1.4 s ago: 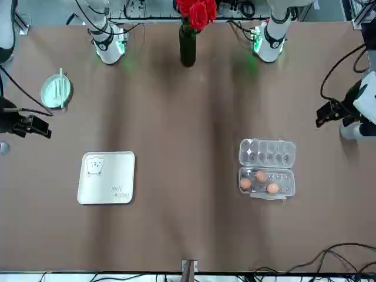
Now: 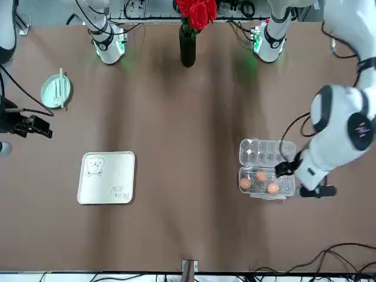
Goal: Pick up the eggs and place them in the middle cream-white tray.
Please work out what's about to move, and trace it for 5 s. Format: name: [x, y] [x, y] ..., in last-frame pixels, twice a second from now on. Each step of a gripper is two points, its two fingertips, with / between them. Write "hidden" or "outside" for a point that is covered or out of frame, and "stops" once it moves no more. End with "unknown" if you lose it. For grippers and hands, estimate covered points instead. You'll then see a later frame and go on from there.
brown egg: [245, 183] [245, 183] [245, 183] [245, 183] [245, 183] [245, 183] hidden hidden [177, 160] stops
left gripper: [8, 149]/[3, 141] [9, 149]/[3, 141] [9, 149]/[3, 141] [9, 149]/[4, 141] [10, 149]/[4, 141] [10, 149]/[4, 141] [10, 149]/[4, 141] [10, 149]/[4, 141] [10, 149]/[4, 141] [17, 148]/[13, 139] [26, 147]/[25, 136]
right gripper: [287, 177]/[301, 192] [271, 179]/[285, 194] [255, 181]/[269, 196] [242, 183]/[255, 197] [242, 182]/[253, 193] [242, 181]/[250, 189] [242, 180]/[250, 188] [204, 168]/[213, 177] [177, 159]/[185, 167] [179, 159]/[189, 167] [186, 160]/[199, 170]

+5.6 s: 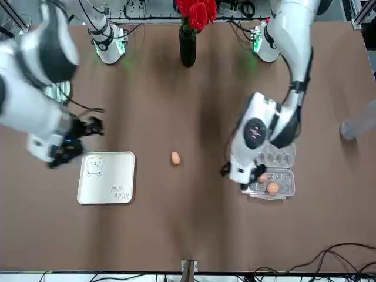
brown egg: [261, 176] [261, 176] [261, 176] [261, 177] [260, 178] [262, 177] [263, 176] [258, 176] [243, 175] [199, 170] [190, 169]
left gripper: [81, 152]/[85, 135] [155, 161]/[154, 145] [177, 165]/[173, 151] [179, 165]/[174, 152] [182, 165]/[175, 152] [181, 164]/[175, 153] [179, 163]/[174, 153] [179, 163]/[174, 153] [161, 175]/[157, 165] [99, 189]/[96, 178] [92, 190]/[90, 179]
right gripper: [227, 173]/[243, 187] [274, 189]/[297, 202] [271, 187]/[290, 199] [265, 183]/[281, 193] [259, 178]/[273, 187] [258, 175]/[268, 181] [259, 173]/[269, 180] [254, 173]/[264, 180] [239, 172]/[249, 179] [193, 169]/[207, 175] [185, 168]/[198, 173]

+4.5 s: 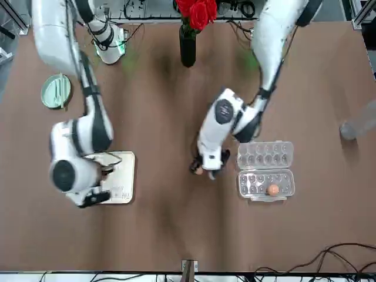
brown egg: hidden hidden [83, 185] [86, 184] [86, 184] [88, 183] [90, 183] [93, 180] stops
brown egg: [199, 170] [190, 169] [182, 168] [180, 168] [176, 172] [173, 175] [173, 176] [173, 176] [173, 176] [173, 176] hidden
left gripper: [99, 189]/[96, 178] [92, 190]/[90, 179] [85, 191]/[84, 179] [87, 190]/[86, 178] [88, 191]/[86, 177] [90, 191]/[88, 176] [91, 193]/[89, 177] [110, 191]/[108, 175] [150, 185]/[146, 170] [173, 182]/[167, 168] [175, 181]/[168, 169]
right gripper: [193, 169]/[207, 175] [185, 168]/[198, 173] [177, 166]/[189, 170] [174, 170]/[189, 171] [182, 172]/[199, 173] [222, 181]/[238, 189] [258, 186]/[276, 199] [274, 189]/[294, 202] [273, 192]/[294, 204] [272, 191]/[291, 202] [272, 191]/[288, 201]

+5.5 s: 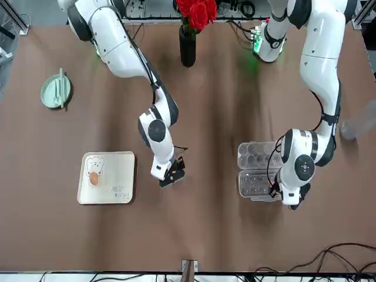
brown egg: [277, 190] hidden hidden hidden hidden hidden [196, 178] [190, 175] [185, 172] stops
left gripper: [177, 180]/[169, 170] [177, 180]/[170, 170] [176, 180]/[170, 170] [173, 181]/[167, 171] [164, 182]/[159, 173] [150, 184]/[145, 174] [112, 183]/[109, 172] [100, 184]/[99, 172] [103, 185]/[101, 174] [104, 186]/[102, 174] [105, 188]/[102, 173]
right gripper: [273, 190]/[286, 199] [275, 189]/[288, 197] [276, 188]/[289, 195] [271, 187]/[284, 194] [261, 186]/[274, 193] [245, 184]/[259, 191] [206, 178]/[220, 185] [184, 172]/[198, 178] [179, 169]/[192, 175] [178, 170]/[192, 175] [175, 173]/[192, 176]

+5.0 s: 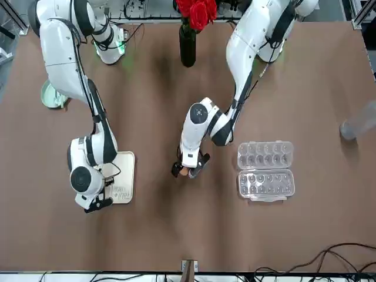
left gripper: [105, 188]/[102, 173] [106, 188]/[103, 173] [123, 187]/[119, 172] [159, 183]/[164, 169] [173, 181]/[182, 168] [178, 179]/[188, 167] [180, 177]/[189, 166] [180, 176]/[188, 166] [179, 176]/[187, 166] stops
right gripper: [175, 173]/[192, 176] [187, 170]/[209, 173] [240, 155]/[269, 166] [290, 136]/[313, 155] [319, 117]/[337, 136] [330, 113]/[345, 129] [329, 113]/[344, 128] [327, 109]/[341, 123] [325, 104]/[339, 119] [324, 102]/[337, 115] [323, 100]/[335, 112]

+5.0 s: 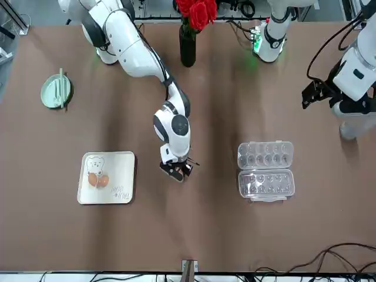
brown egg: [180, 169] [180, 169] [180, 169] [180, 169] [171, 171] hidden hidden hidden hidden hidden hidden
left gripper: [177, 175]/[184, 165] [177, 175]/[184, 165] [177, 175]/[184, 165] [177, 175]/[184, 165] [168, 176]/[174, 166] [149, 180]/[152, 169] [126, 185]/[126, 174] [114, 188]/[114, 176] stops

